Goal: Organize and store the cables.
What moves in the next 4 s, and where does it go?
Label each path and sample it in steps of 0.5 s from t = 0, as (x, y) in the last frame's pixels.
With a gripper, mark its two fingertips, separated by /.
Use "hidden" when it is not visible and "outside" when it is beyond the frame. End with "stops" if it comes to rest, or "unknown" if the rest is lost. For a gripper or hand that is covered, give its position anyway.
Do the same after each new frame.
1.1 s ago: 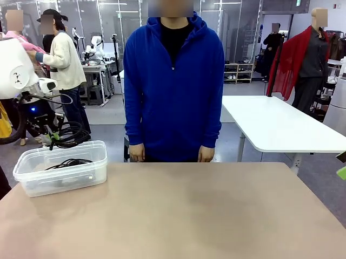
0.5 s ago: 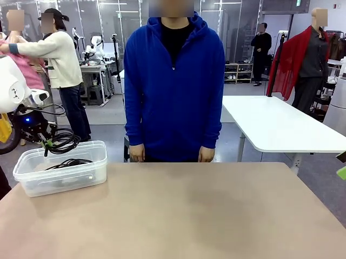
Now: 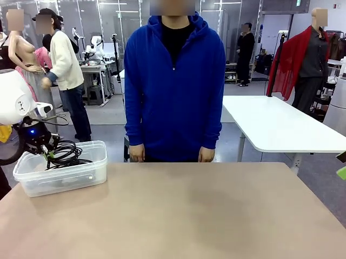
coiled black cable: (63, 154) (63, 164) stops
robot's left gripper: (52, 158)/(48, 159) (57, 160)/(42, 165) (57, 156)/(37, 162) (58, 153)/(34, 160) stops

